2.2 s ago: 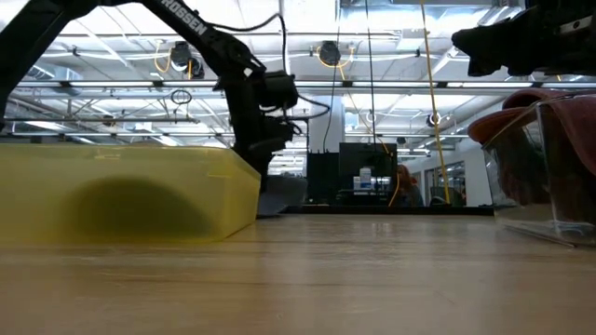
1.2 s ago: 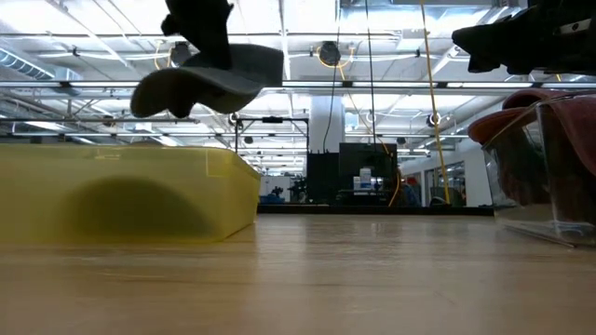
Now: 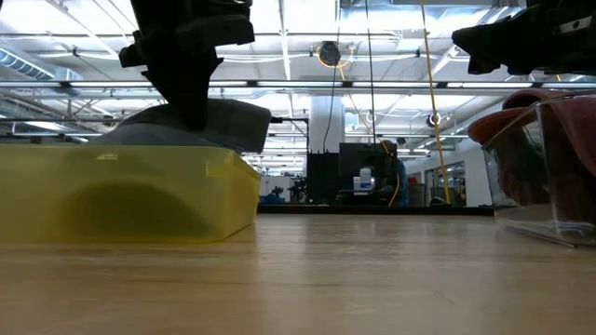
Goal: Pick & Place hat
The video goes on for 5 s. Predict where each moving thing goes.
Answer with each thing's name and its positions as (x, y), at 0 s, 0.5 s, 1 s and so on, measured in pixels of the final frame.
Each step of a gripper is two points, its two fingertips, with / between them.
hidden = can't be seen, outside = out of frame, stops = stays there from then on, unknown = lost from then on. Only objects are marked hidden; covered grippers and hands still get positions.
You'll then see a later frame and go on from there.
gray baseball cap: (182, 137) (176, 151) (162, 175) (162, 176) (162, 170) stops
robot's left gripper: (198, 131)/(199, 131) (203, 137)/(204, 137) (189, 177)/(190, 177) (188, 190)/(192, 191) (190, 158)/(199, 158) (188, 122)/(197, 117) (201, 67)/(207, 65) (206, 152)/(207, 152) (194, 176)/(198, 175) (153, 175)/(167, 179) (141, 184)/(159, 191)

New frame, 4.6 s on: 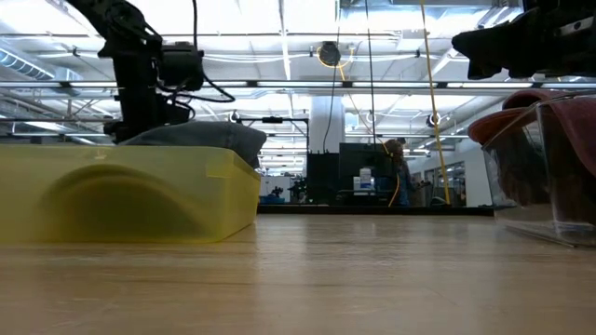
gray baseball cap: (162, 169) (162, 169) (161, 170) (163, 170) (166, 169) (168, 169) (169, 168) (169, 169) (170, 172) (173, 177) (175, 182)
gray baseball cap: hidden hidden hidden hidden hidden (196, 86) (163, 77) (154, 95) (162, 124) (168, 147) (174, 170)
robot's left gripper: (148, 176)/(165, 181) (140, 190)/(157, 197) (148, 203)/(159, 208) (159, 196)/(160, 196) (206, 134)/(207, 134) (231, 83)/(231, 82) (211, 57)/(211, 56) (207, 75)/(207, 74) (227, 142)/(227, 142) (216, 198)/(217, 198) (215, 196)/(216, 196)

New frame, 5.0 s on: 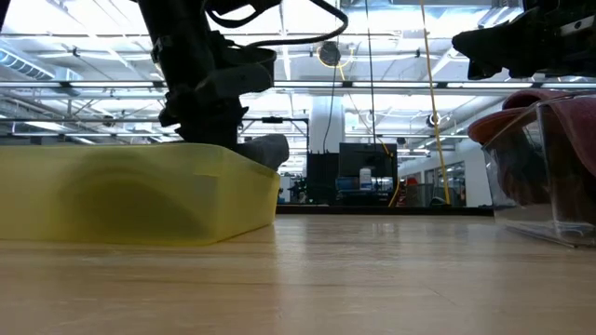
gray baseball cap: (175, 182) (167, 180) (159, 178) (153, 177) stops
gray baseball cap: (174, 170) (172, 164) (169, 158) (168, 154) stops
robot's left gripper: (215, 196)/(216, 196) (216, 138)/(219, 138) (205, 140)/(214, 137) (221, 68)/(225, 59) (225, 40)/(225, 40) (181, 36)/(181, 36) (151, 11)/(151, 11) (166, 62)/(166, 62) (166, 89)/(166, 89) (160, 83)/(160, 83) (161, 84)/(160, 84)
robot's right gripper: (448, 54)/(448, 54) (448, 54)/(448, 54) (448, 54)/(448, 54) (448, 53)/(448, 53) (448, 50)/(448, 50) (448, 47)/(448, 47) (475, 44)/(475, 44) (475, 65)/(475, 65) (474, 73)/(474, 73) (479, 69)/(479, 69) (474, 67)/(474, 67)

